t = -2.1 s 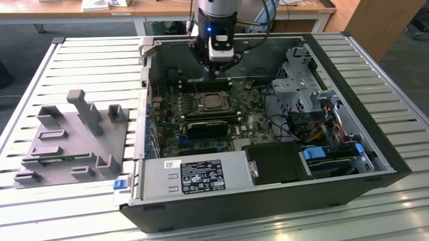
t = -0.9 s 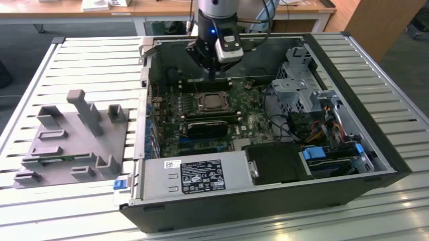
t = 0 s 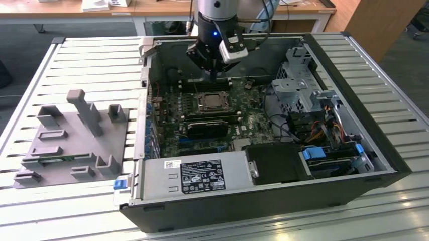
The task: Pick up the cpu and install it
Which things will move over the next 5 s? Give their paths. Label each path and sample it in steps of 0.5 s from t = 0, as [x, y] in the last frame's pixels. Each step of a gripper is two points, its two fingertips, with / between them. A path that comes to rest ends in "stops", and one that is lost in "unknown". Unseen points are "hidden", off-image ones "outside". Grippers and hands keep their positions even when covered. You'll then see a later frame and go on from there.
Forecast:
gripper: [214, 88]/[214, 88] [214, 88]/[213, 88] [213, 89]/[213, 89] [213, 89]/[213, 89] [211, 90]/[211, 90] [205, 91]/[205, 91] [201, 91]/[201, 91] [196, 92]/[196, 92] [193, 92]/[193, 92] [191, 91]/[191, 91] [189, 90]/[189, 90]

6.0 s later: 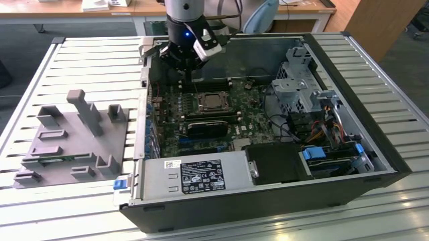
metal CPU socket locking lever: [195, 86] [195, 86] [198, 86] [202, 86] [204, 87] [207, 88] stops
gripper: [189, 86]/[189, 86] [190, 86]/[190, 86] [194, 85]/[194, 85] [201, 85]/[201, 85] [204, 85]/[204, 85] [205, 84]/[204, 84] [206, 86]/[205, 86] [207, 87]/[207, 87] [208, 88]/[208, 88] stops

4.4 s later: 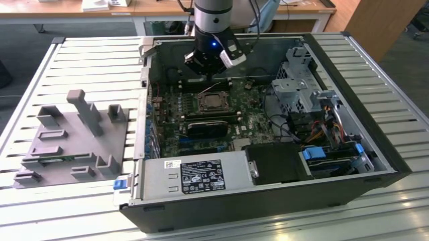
gripper: [209, 89]/[209, 89] [211, 89]/[211, 89] [212, 90]/[212, 90] [213, 91]/[213, 91] [214, 91]/[214, 91] [216, 92]/[215, 92] stops

